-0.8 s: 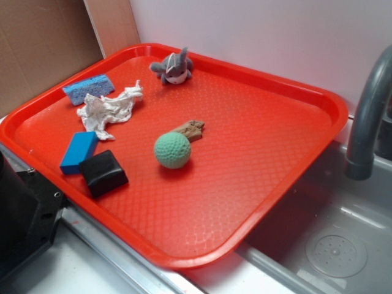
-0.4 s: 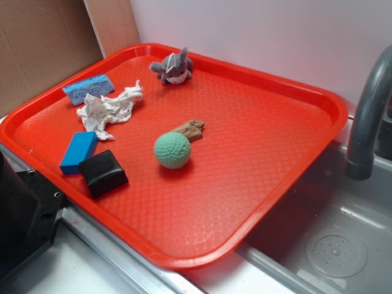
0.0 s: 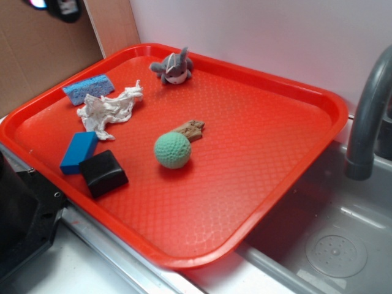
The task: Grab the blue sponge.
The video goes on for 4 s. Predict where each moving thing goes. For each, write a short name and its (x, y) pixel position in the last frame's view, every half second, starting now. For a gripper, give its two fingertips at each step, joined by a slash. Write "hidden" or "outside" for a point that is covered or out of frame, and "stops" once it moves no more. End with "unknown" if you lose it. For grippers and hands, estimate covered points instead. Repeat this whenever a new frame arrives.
blue sponge: (88, 89) (88, 89) (88, 89) (88, 89) (88, 89) (86, 89) (85, 89) (95, 73) (112, 46)
crumpled white paper: (109, 109) (109, 109) (109, 109) (109, 109) (109, 109) (111, 112) (113, 115) stops
robot's right gripper: (51, 10)/(75, 20) (66, 19)/(89, 31) (77, 30)/(96, 41) (77, 49)/(94, 63) (72, 68)/(85, 82) (92, 90)/(102, 103) (101, 99)/(108, 109) (65, 52)/(75, 60) (98, 31)/(110, 41)

